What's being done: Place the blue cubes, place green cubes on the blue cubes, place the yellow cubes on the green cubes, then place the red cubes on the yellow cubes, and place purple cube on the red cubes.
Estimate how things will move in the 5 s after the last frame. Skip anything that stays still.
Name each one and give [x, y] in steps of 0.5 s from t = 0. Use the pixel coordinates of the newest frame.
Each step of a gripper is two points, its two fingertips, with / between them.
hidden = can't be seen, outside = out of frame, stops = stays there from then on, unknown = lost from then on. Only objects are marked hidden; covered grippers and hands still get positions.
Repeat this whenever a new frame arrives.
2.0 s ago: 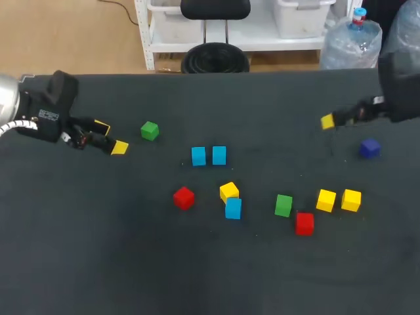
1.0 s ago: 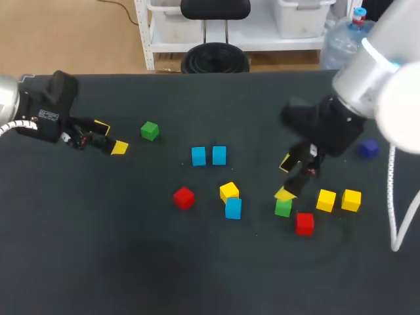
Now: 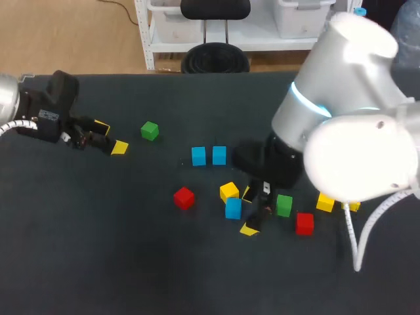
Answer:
blue cube: [233, 209] [233, 209] [233, 209] [233, 209] [232, 211] [231, 213] [237, 205] [257, 180] [260, 165] [252, 158] [246, 153]
robot's right gripper: [246, 232]/[248, 201] [244, 226]/[245, 198] [243, 225]/[245, 197] [238, 227]/[241, 199] [237, 220]/[238, 207] [237, 216]/[238, 207] [242, 209]/[244, 200] [264, 183]/[263, 175] [267, 168]/[264, 160] [259, 154]/[257, 146] [252, 156]/[250, 148]

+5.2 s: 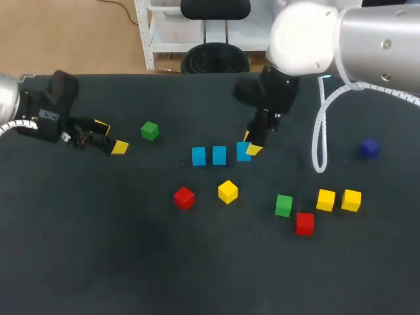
robot's right gripper: [250, 153]/[248, 146] [248, 156]/[247, 148] [248, 158]/[247, 151] [247, 159]/[245, 151] [245, 158]/[244, 151] [246, 157]/[244, 150] [245, 158]/[243, 151] [245, 157]/[244, 150] [246, 159]/[244, 148] [247, 164]/[243, 146] [246, 161]/[243, 152]

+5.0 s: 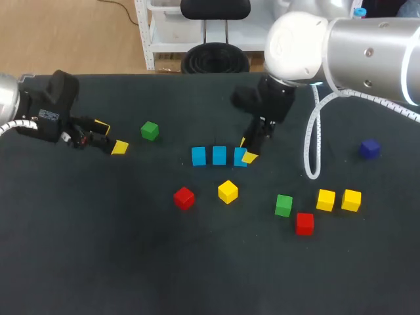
robot's left gripper: [107, 131]/[124, 148] [107, 131]/[124, 148] [107, 131]/[124, 148] [107, 131]/[124, 148] [107, 131]/[124, 148] [107, 131]/[124, 148] [107, 131]/[124, 148] [90, 130]/[113, 144] [113, 118]/[140, 130] stops
robot's right gripper: [246, 161]/[243, 152] [246, 162]/[243, 148] [249, 148]/[250, 130] [258, 141]/[266, 125] [278, 143]/[288, 123] [297, 147]/[310, 122] stops

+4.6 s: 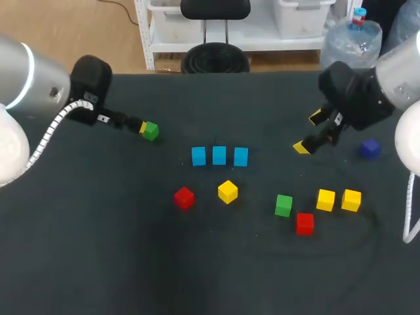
green cube: [150, 131] [150, 131] [150, 131] [150, 131] [150, 131] [151, 131] [154, 129] [158, 127] [165, 124] [179, 122] [189, 128]
robot's left gripper: [111, 117]/[141, 128] [111, 116]/[142, 128] [111, 115]/[139, 128] [121, 118]/[149, 129] [132, 121]/[160, 132] [132, 125]/[159, 136] [136, 127]/[156, 135] [144, 128]/[153, 132] [159, 118]/[165, 124] [176, 118]/[177, 125] [189, 125]/[189, 131]

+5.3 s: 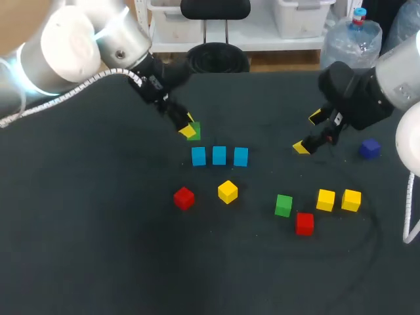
green cube: [194, 131] [199, 133] [204, 136] [207, 139] [207, 142] [208, 144] stops
robot's left gripper: [192, 127]/[192, 134] [202, 131]/[202, 139] [202, 130]/[202, 140] [207, 133]/[207, 143] [208, 136]/[208, 145] [206, 140]/[207, 150] stops

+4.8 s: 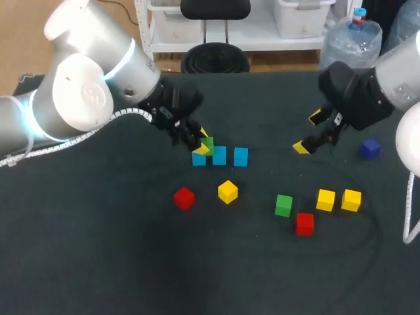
robot's left gripper: [206, 141]/[206, 150] [206, 140]/[206, 149] [207, 142]/[206, 151] [207, 142]/[207, 151] [208, 141]/[208, 150] [210, 139]/[210, 148] [210, 138]/[209, 147] [209, 139]/[208, 148] [208, 141]/[208, 150] [208, 139]/[208, 152] [208, 129]/[208, 156]

